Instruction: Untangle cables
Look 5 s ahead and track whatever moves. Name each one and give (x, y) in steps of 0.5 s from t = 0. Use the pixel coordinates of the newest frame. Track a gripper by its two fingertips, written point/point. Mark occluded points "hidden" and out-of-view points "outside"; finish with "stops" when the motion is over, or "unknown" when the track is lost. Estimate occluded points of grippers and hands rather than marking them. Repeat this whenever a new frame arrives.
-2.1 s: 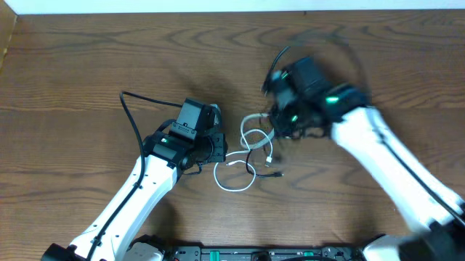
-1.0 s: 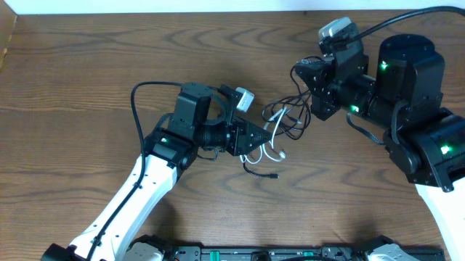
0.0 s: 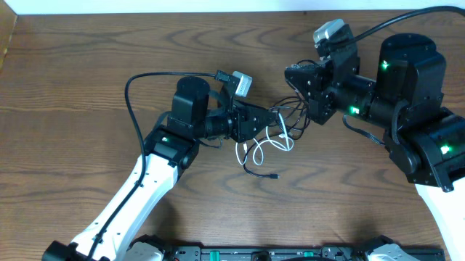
white cable: (266, 143) (269, 144) (278, 147) (294, 154) (299, 156) (297, 152) (296, 150) (295, 149) (267, 150) (234, 151) (254, 151)
thin black cable: (296, 100) (302, 105) (320, 117) (329, 134) (325, 129) (323, 120) (325, 119) (327, 118) (379, 124) (443, 132) (432, 104)
thicker black cable: (280, 133) (280, 133) (281, 132) (281, 131) (281, 131) (281, 131) (281, 131) (281, 131) (256, 138) (224, 146) (224, 151)
robot's left gripper: (267, 111)/(275, 116) (259, 131)/(262, 131) (215, 147)/(218, 147) (219, 142)/(226, 143) (249, 138)/(258, 140) (244, 146)/(255, 150) (242, 141)/(253, 145) (245, 156)/(246, 156) (159, 162)/(160, 161) (161, 160)/(162, 159) (223, 148)/(224, 148)
robot's right gripper: (287, 73)/(287, 73) (297, 70)/(297, 70) (327, 62)/(327, 62) (328, 62)/(328, 62) (322, 58)/(322, 58) (321, 44)/(321, 44) (320, 45)/(320, 45) (326, 46)/(326, 46) outside outside outside

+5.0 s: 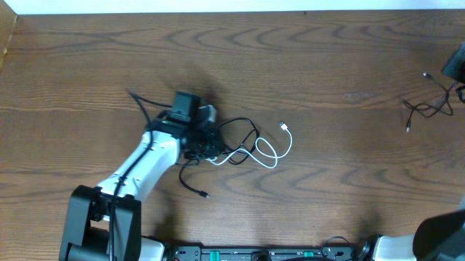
white cable: (254, 151) (265, 149) (266, 147) (267, 146) (267, 138) (267, 137) (266, 134) (265, 130) (263, 124) (259, 124) (267, 126)
thin black cable: (432, 104) (434, 116) (439, 121) (444, 125) stops
robot's left gripper: (223, 148)/(224, 148) (242, 158)/(243, 158) (243, 157)/(244, 157) (247, 149)/(248, 149) (252, 125)/(253, 125) (254, 121)/(255, 122) (251, 115)/(252, 116) (251, 117)/(252, 117) (251, 114)/(252, 115) (251, 114)/(253, 115) (232, 126)/(242, 129)
robot's right gripper: outside (461, 81)/outside (440, 78)/(462, 90) (390, 88)/(412, 101) (316, 115)/(341, 115) (274, 140)/(292, 133) (260, 134)/(280, 125) (243, 122)/(257, 110) (240, 114)/(250, 100) (237, 109)/(237, 109) (255, 117)/(255, 117)

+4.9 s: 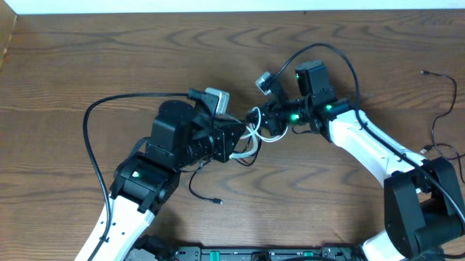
white cable: (258, 133) (305, 98) (407, 54) (433, 93) (436, 110) (432, 110) stops
thicker black cable: (231, 153) (231, 153) (231, 153) (231, 153) (231, 153) (231, 153) (231, 153) (231, 151) (244, 130) (290, 82) (271, 120)
robot's left gripper: (238, 123)/(246, 126) (222, 133)/(233, 135) (222, 134)/(233, 137) (216, 143)/(228, 144) (216, 143)/(227, 144) (216, 143)/(227, 144) (209, 148)/(220, 149) (207, 148)/(219, 149) (206, 150)/(218, 150) (207, 149)/(218, 149) (211, 143)/(225, 144)
robot's right gripper: (247, 117)/(247, 117) (324, 58)/(324, 58) (440, 37)/(440, 37) outside outside (374, 85)/(395, 99) (274, 118)/(294, 118) (244, 136)/(263, 136) (245, 106)/(245, 106) (286, 87)/(286, 87) (267, 117)/(267, 117)

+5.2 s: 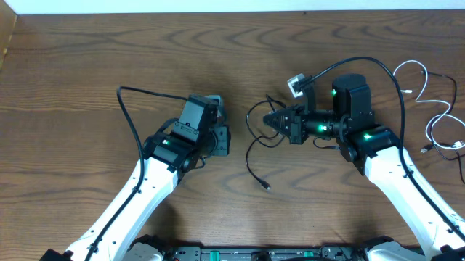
thicker black cable: (263, 136) (251, 132) (244, 135) (247, 125) (255, 130) (268, 137) (261, 147) (248, 158) (248, 152) (247, 152) (246, 148)
robot's left gripper: (216, 134)/(230, 135) (225, 125)/(240, 127) (197, 142)/(199, 142) (174, 143)/(175, 142) (184, 128)/(185, 128) (183, 123)/(184, 123) (216, 117)/(217, 117) (247, 118)/(249, 118) (252, 108)/(253, 108) stops
robot's right gripper: (265, 119)/(265, 119) (258, 119)/(258, 119) (266, 114)/(266, 114) (308, 94)/(308, 94) (335, 125)/(335, 125) (353, 128)/(353, 128) (301, 116)/(301, 116) (254, 138)/(255, 138) (237, 145)/(239, 140) (232, 147)/(233, 142) (231, 145)/(231, 145)

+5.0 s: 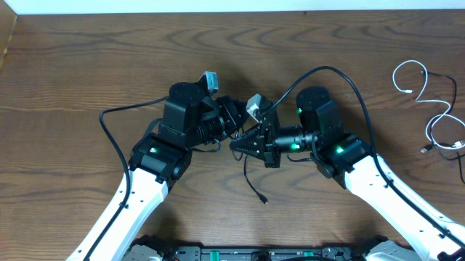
white cable: (432, 110) (432, 110) (432, 110) (433, 110) (438, 109) (444, 109) stops
thicker black cable: (246, 148) (277, 142) (308, 136) (343, 131) (384, 125) (426, 119) (436, 117) stops
robot's left gripper: (252, 107)/(252, 107) (242, 116)/(253, 110) (201, 140)/(217, 133) (180, 148)/(199, 143) (179, 148)/(198, 143) (179, 148)/(198, 143) (179, 146)/(198, 141) (191, 129)/(210, 127) (192, 144)/(210, 145) (169, 171)/(199, 169) (157, 170)/(194, 171)
robot's right gripper: (231, 145)/(231, 145) (241, 141)/(241, 141) (275, 125)/(275, 125) (387, 84)/(387, 84) outside outside (403, 78)/(424, 89) (333, 81)/(357, 83) (296, 110)/(325, 106) (306, 144)/(341, 143) (313, 144)/(348, 141)

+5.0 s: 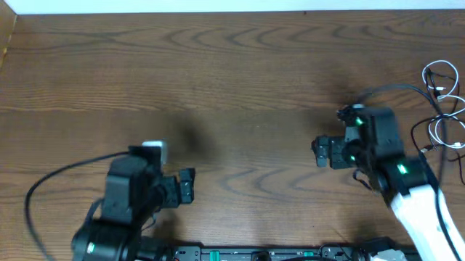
robot's right gripper: (313, 144)/(348, 141) (321, 145)/(359, 140) (321, 146)/(359, 141) (329, 157)/(367, 153) (333, 144)/(371, 136) (331, 149)/(372, 139) stops

